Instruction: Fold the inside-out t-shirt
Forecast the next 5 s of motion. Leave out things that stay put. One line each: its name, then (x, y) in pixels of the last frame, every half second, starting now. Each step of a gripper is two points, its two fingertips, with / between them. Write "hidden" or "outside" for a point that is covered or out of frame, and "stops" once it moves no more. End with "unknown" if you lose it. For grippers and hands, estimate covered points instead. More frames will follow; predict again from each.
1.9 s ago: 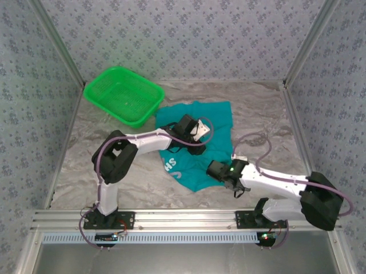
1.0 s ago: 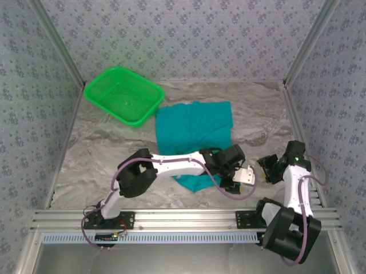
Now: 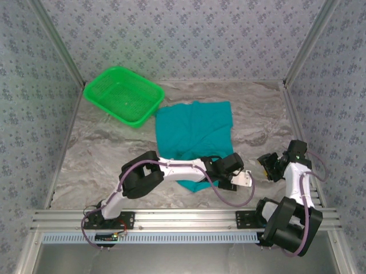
teal t-shirt: (195, 143) (195, 142) (195, 140) (194, 139) (194, 138) (194, 138) (195, 133) (197, 126) (199, 120) (215, 69) (203, 95)
robot's left gripper: (237, 175)/(236, 186) (240, 177)/(239, 187) (235, 170)/(236, 170) (216, 137)/(216, 137) (215, 135)/(215, 136) (214, 132)/(214, 132) (197, 89)/(198, 89) (183, 57)/(184, 57) (169, 59)/(169, 58) (177, 17)/(178, 17) (168, 74)/(168, 74)
robot's right gripper: (259, 162)/(263, 171) (258, 163)/(262, 171) (246, 163)/(252, 170) (222, 175)/(229, 179) (191, 178)/(204, 182) (189, 177)/(194, 178) (223, 139)/(223, 139) (251, 90)/(251, 89) (241, 81)/(242, 81) (250, 28)/(250, 27) (231, 98)/(231, 97)

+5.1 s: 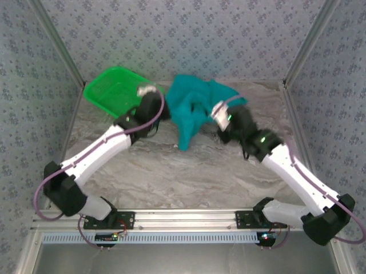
teal t-shirt: (199, 105) (202, 144) (203, 144) (201, 146) (199, 148) (198, 149) (197, 149) (196, 151) (197, 152) stops
robot's left gripper: (162, 105)/(162, 105) (122, 172)/(133, 158) (157, 156)/(173, 155) (166, 179)/(166, 179) (146, 187)/(153, 188) (173, 159)/(182, 160) (176, 164)/(176, 164) (174, 166)/(174, 166) (169, 165)/(169, 165) (171, 161)/(178, 161) (177, 163)/(186, 164)
robot's right gripper: (222, 122)/(222, 122) (201, 180)/(205, 170) (204, 158)/(212, 155) (206, 171)/(207, 171) (208, 169)/(214, 168) (193, 158)/(198, 158) (208, 151)/(208, 151) (187, 165)/(193, 163) (195, 166)/(195, 166) (195, 168)/(201, 166) (194, 165)/(196, 164)

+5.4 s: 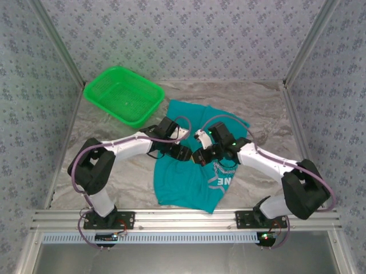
teal t-shirt: (198, 155) (199, 155) (199, 155) (199, 155) (196, 162) (194, 167) stops
robot's left gripper: (180, 153)/(190, 157) (185, 152)/(185, 152) (183, 160)/(183, 160) (178, 156)/(185, 159) (186, 146)/(186, 146) (176, 157)/(177, 157) (169, 159)/(175, 157) (176, 173)/(184, 173) (181, 167)/(181, 167) (180, 168)/(182, 168) (180, 164)/(188, 166)
robot's right gripper: (192, 159)/(192, 159) (200, 157)/(201, 156) (199, 164)/(205, 161) (196, 164)/(200, 161) (192, 165)/(193, 165) (190, 185)/(191, 178) (189, 168)/(193, 161) (188, 164)/(189, 164) (185, 172)/(189, 168) (195, 156)/(195, 155) (199, 162)/(199, 162)

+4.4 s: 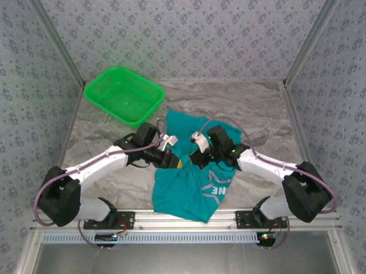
robot's left gripper: (180, 167)/(181, 167) (177, 168)/(185, 169) (188, 162)/(189, 162) (185, 168)/(185, 168) (183, 167)/(184, 167) (180, 156)/(180, 156) (170, 158)/(176, 157) (180, 168)/(187, 168) (187, 175)/(187, 175) (186, 174)/(186, 174) (182, 178)/(187, 179)
robot's right gripper: (189, 158)/(189, 158) (200, 161)/(200, 161) (202, 161)/(202, 161) (206, 158)/(212, 155) (194, 168)/(201, 166) (193, 163)/(193, 163) (200, 171)/(201, 171) (193, 186)/(196, 182) (195, 176)/(199, 174) (210, 157)/(210, 157) (205, 166)/(211, 164)

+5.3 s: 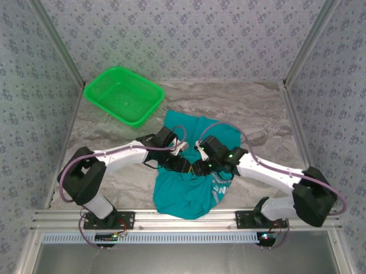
robot's left gripper: (183, 171)/(189, 171) (190, 169)/(190, 169) (193, 170)/(193, 170) (190, 175)/(190, 175) (184, 177)/(185, 177) (180, 171)/(185, 171) (187, 167)/(194, 169) (190, 173)/(196, 175) (188, 167)/(195, 169) (193, 164)/(197, 171) (192, 158)/(194, 163)
robot's right gripper: (195, 169)/(201, 167) (200, 170)/(200, 169) (207, 171)/(211, 170) (193, 180)/(199, 177) (195, 170)/(195, 170) (204, 171)/(204, 171) (213, 175)/(218, 174) (210, 174)/(214, 173) (204, 164)/(204, 163) (200, 162)/(200, 162) (201, 164)/(201, 164)

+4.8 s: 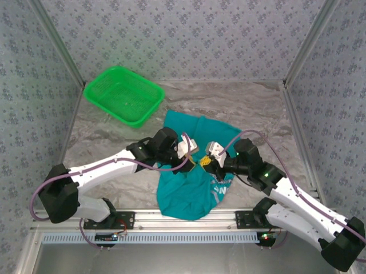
robot's left gripper: (192, 160)/(194, 165) (195, 162)/(197, 168) (199, 160)/(200, 161) (203, 163)/(205, 168) (198, 148)/(198, 148) (182, 135)/(185, 138) (191, 159)/(194, 164) (196, 157)/(201, 162) (182, 139)/(188, 141) (180, 144)/(181, 145) (180, 144)/(181, 144)
robot's right gripper: (200, 163)/(200, 163) (201, 164)/(201, 164) (201, 167)/(201, 166) (204, 167)/(204, 167) (206, 164)/(206, 164) (204, 168)/(204, 168) (206, 166)/(207, 165) (205, 166)/(205, 166) (205, 166)/(205, 166) (203, 167)/(204, 166) (207, 157)/(212, 155)

